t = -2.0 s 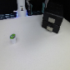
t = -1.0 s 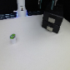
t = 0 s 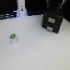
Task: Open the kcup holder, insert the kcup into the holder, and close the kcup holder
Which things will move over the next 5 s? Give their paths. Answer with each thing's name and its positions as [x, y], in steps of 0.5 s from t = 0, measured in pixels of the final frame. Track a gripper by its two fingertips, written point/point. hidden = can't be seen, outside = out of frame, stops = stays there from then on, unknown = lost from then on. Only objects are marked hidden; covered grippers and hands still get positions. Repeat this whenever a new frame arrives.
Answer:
black k-cup holder drawer with silver handle: [52, 19] [52, 19] [52, 19] [52, 19] [52, 19] [52, 20] [52, 21] [51, 22] stops
robot gripper with teal finger pads: [48, 8]/[58, 11] [49, 13]/[58, 17] [48, 20]/[57, 23] [48, 21]/[55, 24] [48, 22]/[55, 24] [48, 23]/[54, 25] [47, 25]/[54, 28] [46, 27]/[53, 30] [46, 27]/[54, 30] stops

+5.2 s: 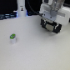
black k-cup holder drawer with silver handle: [51, 23] [51, 23] [51, 23] [51, 24] [51, 24] [51, 25] [51, 25] [51, 25] [50, 26] stops
robot gripper with teal finger pads: [45, 28]/[53, 30] [45, 28]/[53, 31] [45, 29]/[53, 32] [45, 29]/[53, 32] [45, 30]/[53, 33] [44, 31]/[53, 34] [44, 32]/[53, 35] [44, 32]/[53, 36] [43, 33]/[52, 38] [43, 33]/[52, 39] [42, 32]/[53, 39]

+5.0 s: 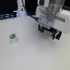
robot gripper with teal finger pads: [42, 32]/[53, 39] [38, 30]/[46, 39] [33, 28]/[39, 39] [28, 28]/[31, 39] [23, 27]/[24, 39] [17, 28]/[17, 40] [14, 30]/[13, 41] [12, 33]/[11, 43] [13, 34]/[12, 44] [13, 35]/[12, 43] [13, 36]/[12, 42]

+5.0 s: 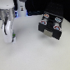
white k-cup with green lid: [13, 38] [17, 30] [21, 22] [27, 16] [32, 12] [37, 10] [41, 10] [43, 10] [43, 12] [46, 12] [49, 15]
robot gripper with teal finger pads: [13, 36]/[12, 42] [17, 27]/[16, 33] [21, 19]/[20, 23] [26, 13]/[27, 17] [30, 9]/[34, 12] [35, 8]/[39, 11] [39, 7]/[43, 10] [40, 8]/[45, 11] [41, 9]/[46, 12] [43, 10]/[49, 13] [46, 12]/[52, 15]

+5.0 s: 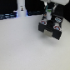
white k-cup with green lid: [49, 15] [50, 16] [51, 17] [51, 18] [51, 20] [51, 22] [51, 23] [51, 23] [51, 23] [51, 23] hidden
robot gripper with teal finger pads: [46, 12]/[52, 15] [47, 14]/[53, 16] [48, 14]/[54, 17] [49, 15]/[54, 17] [48, 18]/[54, 20] [48, 20]/[54, 22] [47, 20]/[55, 22] [47, 18]/[57, 21] [45, 19]/[56, 22] [42, 21]/[54, 26] [42, 27]/[54, 32]

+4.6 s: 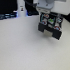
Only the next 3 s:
black k-cup holder drawer with silver handle: [50, 26] [50, 26] [50, 26] [51, 25] [51, 24] [52, 22] [52, 19]
robot gripper with teal finger pads: [41, 22]/[53, 26] [42, 29]/[54, 33] [43, 33]/[55, 37] [45, 34]/[56, 35] [46, 34]/[56, 34] [50, 31]/[58, 30] [51, 26]/[58, 24]

